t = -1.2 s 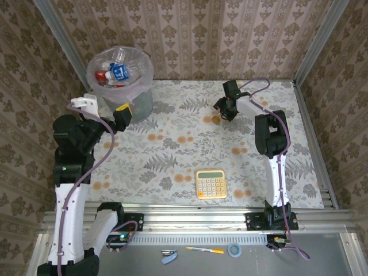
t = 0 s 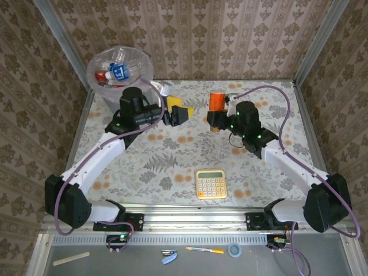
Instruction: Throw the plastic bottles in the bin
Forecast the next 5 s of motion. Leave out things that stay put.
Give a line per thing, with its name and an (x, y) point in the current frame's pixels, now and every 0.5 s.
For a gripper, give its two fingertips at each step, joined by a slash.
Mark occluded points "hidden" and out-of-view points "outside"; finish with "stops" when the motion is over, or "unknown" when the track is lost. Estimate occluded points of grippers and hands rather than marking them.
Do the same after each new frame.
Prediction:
plastic bottle with orange label: (216, 110) (211, 113) (206, 117) (201, 119) (178, 112) (137, 101) (102, 86) (88, 70) (91, 64) (101, 64) (103, 64)
robot's left gripper: (182, 101)/(192, 109) (200, 103)/(206, 110) (205, 104)/(210, 110) (208, 106)/(210, 109) (187, 97)/(191, 100) (135, 85)/(143, 89) (90, 72)/(103, 77) (73, 55)/(86, 58) (78, 48)/(101, 50) (58, 27)/(90, 33) (55, 59)/(89, 63)
robot's right gripper: (209, 112)/(219, 111) (204, 116)/(214, 113) (197, 122)/(206, 118) (195, 124)/(205, 120) (194, 128)/(211, 121) (207, 130)/(224, 125) (210, 129)/(228, 124) (213, 131)/(231, 126) (214, 131)/(232, 126) stops

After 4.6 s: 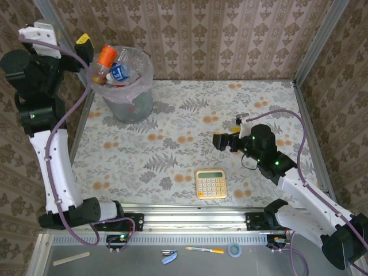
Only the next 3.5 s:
robot's left gripper: (50, 30)/(85, 36) (61, 69)/(93, 72) (98, 132)/(118, 126) (104, 145)/(124, 140) (106, 139)/(126, 136) (111, 129)/(130, 129) stops
robot's right gripper: (214, 134)/(232, 129) (215, 134)/(233, 130) (231, 133)/(251, 134) (256, 134)/(277, 139) (255, 135)/(276, 138) (248, 130)/(268, 131) stops

